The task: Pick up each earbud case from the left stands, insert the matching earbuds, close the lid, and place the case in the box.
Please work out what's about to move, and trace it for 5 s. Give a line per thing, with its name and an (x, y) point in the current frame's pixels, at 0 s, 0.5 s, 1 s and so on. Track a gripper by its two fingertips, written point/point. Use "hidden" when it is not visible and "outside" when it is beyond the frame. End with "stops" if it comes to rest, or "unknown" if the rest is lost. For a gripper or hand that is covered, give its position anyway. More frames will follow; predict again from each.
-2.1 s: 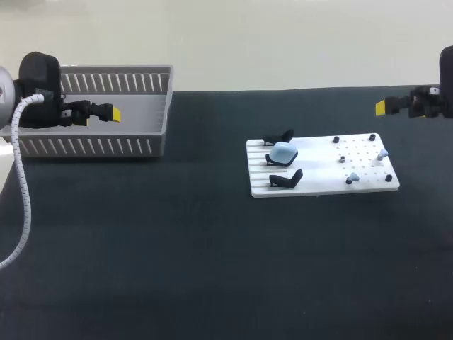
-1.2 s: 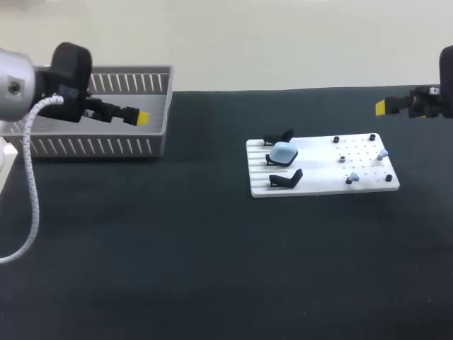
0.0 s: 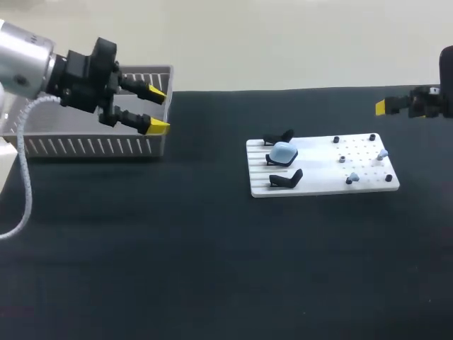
robot's left gripper: (162, 102)/(165, 129) (198, 116)/(200, 146) (229, 129)/(230, 158) (245, 140)/(247, 160) (254, 147)/(255, 168) (263, 147)/(263, 164) (269, 149)/(269, 164) (271, 150)/(271, 162) (276, 150)/(276, 162) (279, 151)/(278, 163) (281, 152)/(281, 163)

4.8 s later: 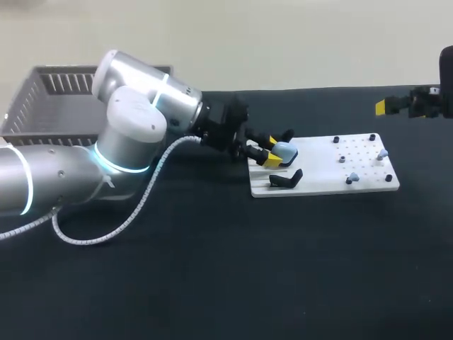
light blue earbud case: (283, 152) (284, 152) (280, 130) (276, 129) (273, 129) stops
robot's left gripper: (281, 152)/(280, 163) (281, 152)/(280, 161) (278, 130)/(277, 139) (274, 124)/(273, 134) (271, 127)/(270, 138) stops
robot's right gripper: (378, 111)/(409, 114) (378, 111)/(409, 114) (378, 111)/(409, 114) (378, 111)/(409, 114) (378, 111)/(409, 114) (356, 139)/(385, 132) (323, 152)/(352, 142) (286, 150)/(316, 139) (272, 141)/(302, 132) (271, 135)/(302, 128) (272, 130)/(303, 124)

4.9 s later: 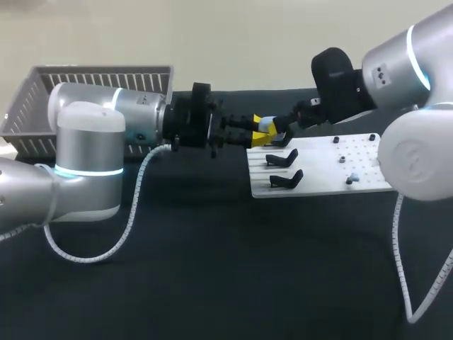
robot's right gripper: (272, 132)/(303, 125) (273, 113)/(304, 107) (300, 124)/(330, 104) (352, 130)/(391, 113) (361, 141)/(399, 121) (360, 141)/(398, 120) (363, 149)/(400, 130) (366, 161)/(401, 142) (371, 159)/(395, 146) (374, 160)/(391, 151) (378, 160)/(391, 153)

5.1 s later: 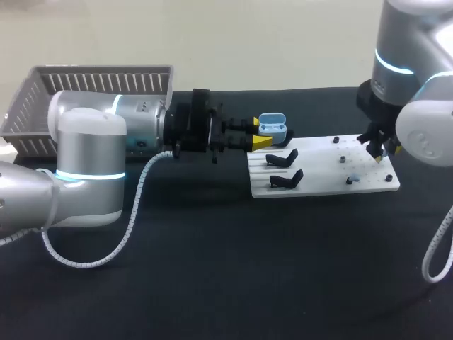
light blue earbud: (383, 154) (383, 154) (383, 154) hidden hidden hidden (370, 150) (365, 146) (348, 135) (340, 129) (338, 130)
robot's right gripper: (378, 159)/(392, 153) (379, 160)/(392, 154) (381, 159)/(391, 155) (379, 160)/(392, 154) (385, 155)/(392, 152) (385, 158)/(394, 156) (367, 155)/(376, 154) (360, 151)/(369, 149) (351, 138)/(361, 138) (338, 131)/(348, 133) (339, 132)/(349, 133)

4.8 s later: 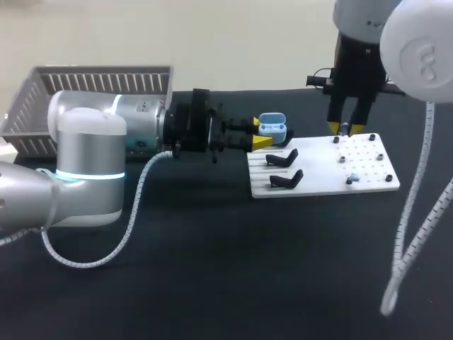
light blue earbud: (344, 130) (329, 130) (310, 126) (294, 121) (287, 118) (281, 117) (276, 119) (277, 120) (277, 121) (278, 123) (279, 127)
robot's right gripper: (339, 133)/(349, 134) (330, 128)/(340, 131) (307, 127)/(316, 130) (287, 122)/(296, 125) (283, 118)/(292, 121) (279, 119)/(287, 123) (273, 118)/(281, 121) (274, 121)/(282, 125) (276, 122)/(284, 126) (269, 121)/(286, 129) (286, 121)/(317, 135)

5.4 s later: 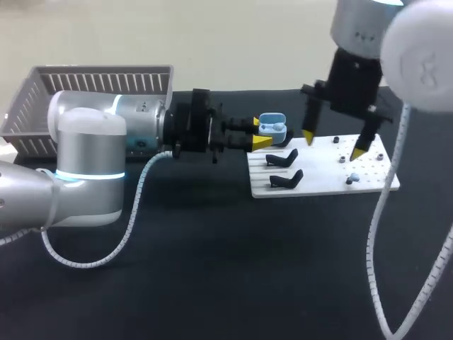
light blue earbud: (354, 178) (354, 178) (354, 178) (354, 178) (354, 178) (354, 178) (354, 178) (353, 174) (352, 163) (350, 152) (346, 139)
robot's right gripper: (312, 144)/(352, 159) (335, 162)/(369, 171) (338, 164)/(376, 174) (346, 164)/(371, 171) (348, 173)/(369, 182) (349, 175)/(368, 183) (349, 177)/(364, 183) (349, 179)/(356, 182) (354, 170)/(362, 173) (347, 154)/(356, 156) (342, 145)/(351, 146)

